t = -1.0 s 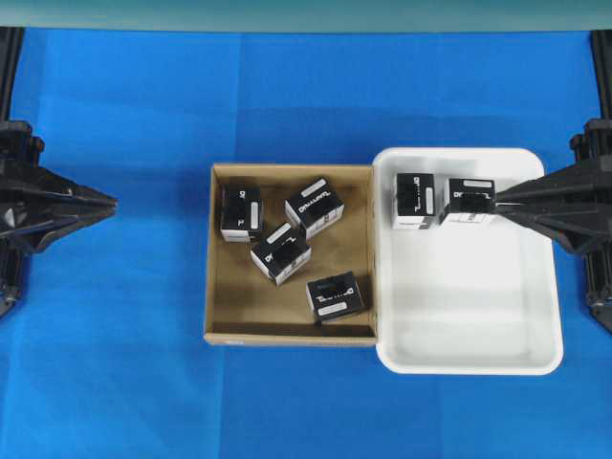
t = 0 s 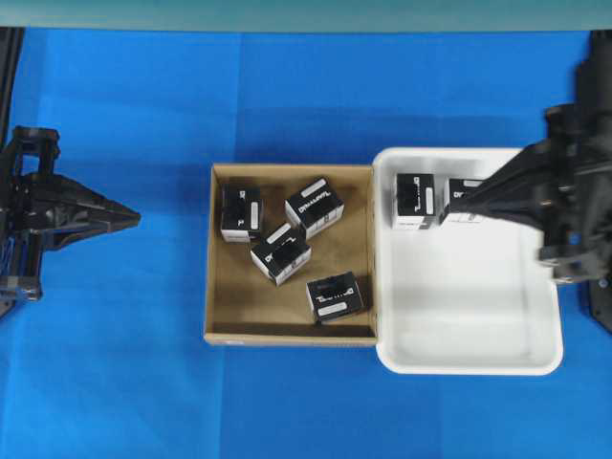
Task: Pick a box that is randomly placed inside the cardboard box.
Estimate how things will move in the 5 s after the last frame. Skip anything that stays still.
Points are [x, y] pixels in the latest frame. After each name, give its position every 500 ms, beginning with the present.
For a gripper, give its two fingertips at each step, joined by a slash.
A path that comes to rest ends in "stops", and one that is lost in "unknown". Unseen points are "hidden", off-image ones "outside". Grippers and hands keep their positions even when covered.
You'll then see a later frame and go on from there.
small black and white box: [280, 253] [280, 253] [280, 253] [280, 253] [280, 253] [280, 253] [280, 253] [298, 225] [330, 191] [370, 220] [410, 250]
robot's left gripper: [147, 218]/[147, 219] [148, 218]/[148, 218] [147, 224]/[147, 224] [147, 224]/[147, 224] [147, 226]/[147, 226] [146, 233]/[146, 233] [147, 231]/[147, 231] [147, 230]/[147, 230] [145, 240]/[145, 240] stops
robot's right gripper: [470, 209]/[470, 209] [374, 208]/[375, 207] [290, 180]/[290, 179] [250, 174]/[251, 172] [274, 259]/[262, 226] [287, 275]/[262, 218] [285, 280]/[262, 225] [287, 273]/[272, 238] [349, 210]/[348, 166] [417, 243]/[418, 202] [420, 274]/[420, 238]

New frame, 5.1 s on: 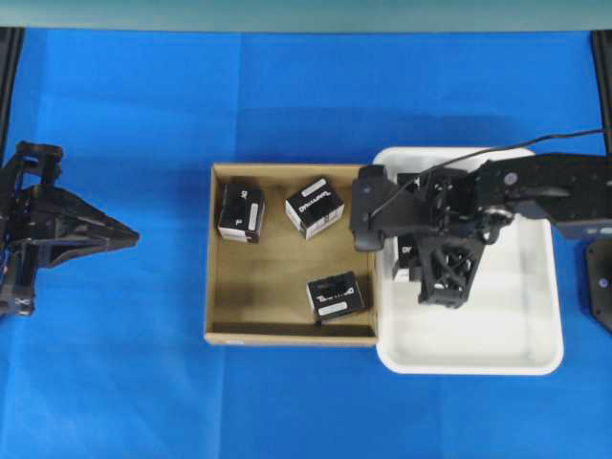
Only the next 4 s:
robot's left gripper: [146, 240]/[146, 240] [146, 240]/[146, 240] [146, 240]/[146, 240] [144, 239]/[144, 239] [134, 234]/[134, 234] [128, 229]/[128, 229] [113, 219]/[113, 219] [93, 212]/[93, 212] [93, 213]/[93, 213]
robot's right gripper: [417, 278]/[417, 243] [413, 282]/[413, 247] [404, 284]/[410, 224] [403, 231]/[412, 162] [435, 228]/[440, 152] [503, 226]/[503, 143] [544, 227]/[541, 143] [551, 227]/[547, 142] [553, 227]/[549, 142]

